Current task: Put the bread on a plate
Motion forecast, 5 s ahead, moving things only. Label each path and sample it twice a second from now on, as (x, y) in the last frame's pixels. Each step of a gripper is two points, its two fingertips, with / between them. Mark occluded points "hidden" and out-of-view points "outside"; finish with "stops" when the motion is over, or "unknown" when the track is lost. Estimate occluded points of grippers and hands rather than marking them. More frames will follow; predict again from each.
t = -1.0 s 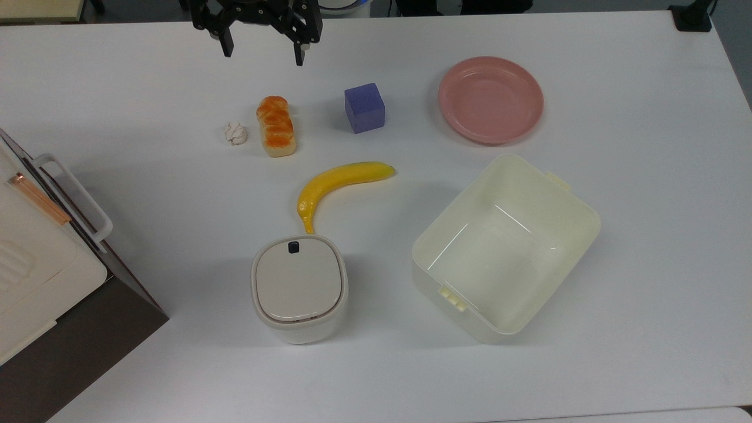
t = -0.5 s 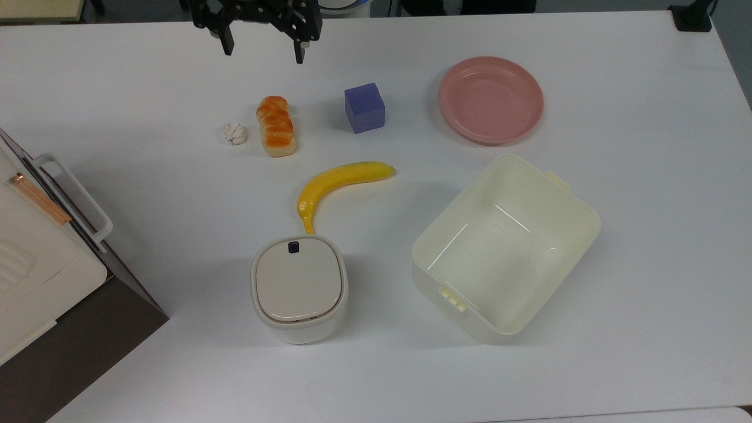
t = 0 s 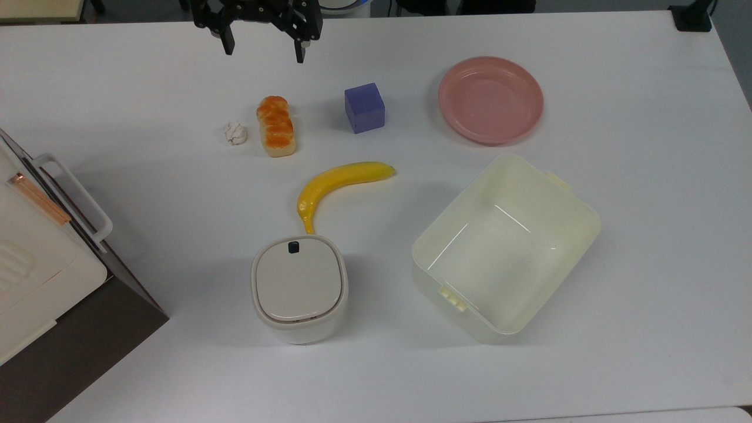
orange-topped bread loaf: (276, 126) (276, 126) (276, 126) (276, 126) (276, 126) (276, 126) (276, 126) (278, 127) (291, 118) (334, 80) (429, 58)
gripper: (234, 49)/(297, 57) (235, 50)/(298, 58) (252, 53)/(314, 59) (262, 59)/(322, 64) (270, 89)/(324, 92) (274, 100)/(325, 102) (255, 121)/(303, 125) (255, 130)/(295, 134) (280, 136)/(291, 137) (326, 80)/(332, 80) (449, 59)/(455, 58)

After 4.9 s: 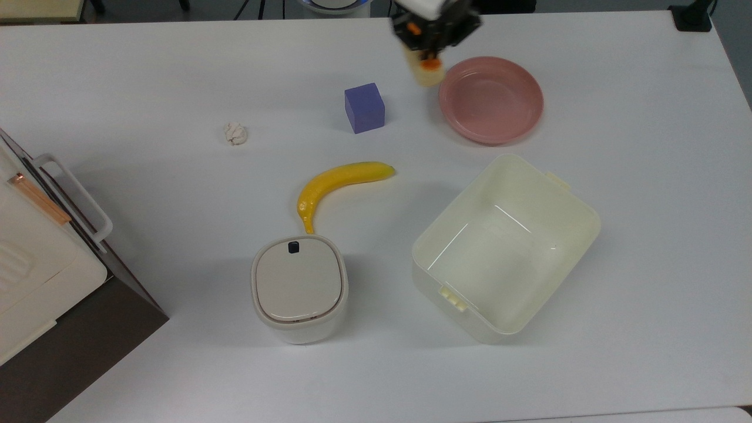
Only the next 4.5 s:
orange-topped bread loaf: (421, 54) (457, 71) (480, 76) (492, 100) (493, 106) stops
gripper: (420, 62)/(426, 61) (476, 75)/(482, 75) (487, 84)/(492, 84) (477, 75)/(517, 74) (375, 33)/(433, 41) (264, 26)/(325, 38) (215, 7)/(278, 20) (219, 9)/(281, 21) (238, 23)/(300, 33) (236, 24)/(299, 33)

